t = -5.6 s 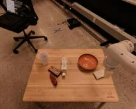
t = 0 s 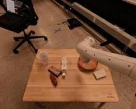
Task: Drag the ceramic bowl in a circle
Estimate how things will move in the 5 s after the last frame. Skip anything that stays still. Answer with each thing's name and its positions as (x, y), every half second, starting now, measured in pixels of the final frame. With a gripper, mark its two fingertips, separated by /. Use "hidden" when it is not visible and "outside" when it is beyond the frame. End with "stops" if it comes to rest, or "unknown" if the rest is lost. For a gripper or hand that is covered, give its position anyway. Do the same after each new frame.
robot's right gripper: (86, 68)/(80, 58) (84, 68)/(78, 59) (83, 67)/(77, 59) (84, 67)/(78, 58) (83, 67)/(77, 58) (85, 67)/(80, 58) (87, 66)/(83, 58) (91, 68)/(87, 60) (94, 70)/(88, 62) (94, 71)/(88, 63) (91, 69)/(89, 66)

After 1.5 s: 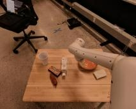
orange ceramic bowl: (88, 62) (88, 62) (88, 62) (88, 62) (88, 62) (88, 62) (88, 62) (87, 61) (86, 61) (85, 62) (84, 62)
robot's right gripper: (84, 67)/(78, 58) (83, 67)/(77, 58) (85, 67)/(80, 58) (87, 66)/(83, 58) (91, 68)/(87, 60) (94, 70)/(88, 62) (94, 71)/(88, 63) (91, 69)/(89, 66) (90, 68)/(90, 67) (90, 69)/(89, 69) (88, 70)/(88, 70)

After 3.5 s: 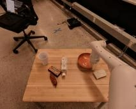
orange ceramic bowl: (87, 61) (86, 61) (85, 62) (84, 62) (83, 63) (82, 63) (81, 64) (80, 64) (81, 64) (84, 63) (85, 60)
robot's right gripper: (91, 69)/(89, 66) (90, 68)/(90, 67) (90, 69)/(89, 69) (88, 70)/(88, 70) (86, 70)/(85, 69) (89, 72)/(86, 69) (89, 72)/(87, 69) (87, 71)/(84, 69) (89, 70)/(86, 68) (91, 68)/(89, 66) (91, 66)/(88, 64)

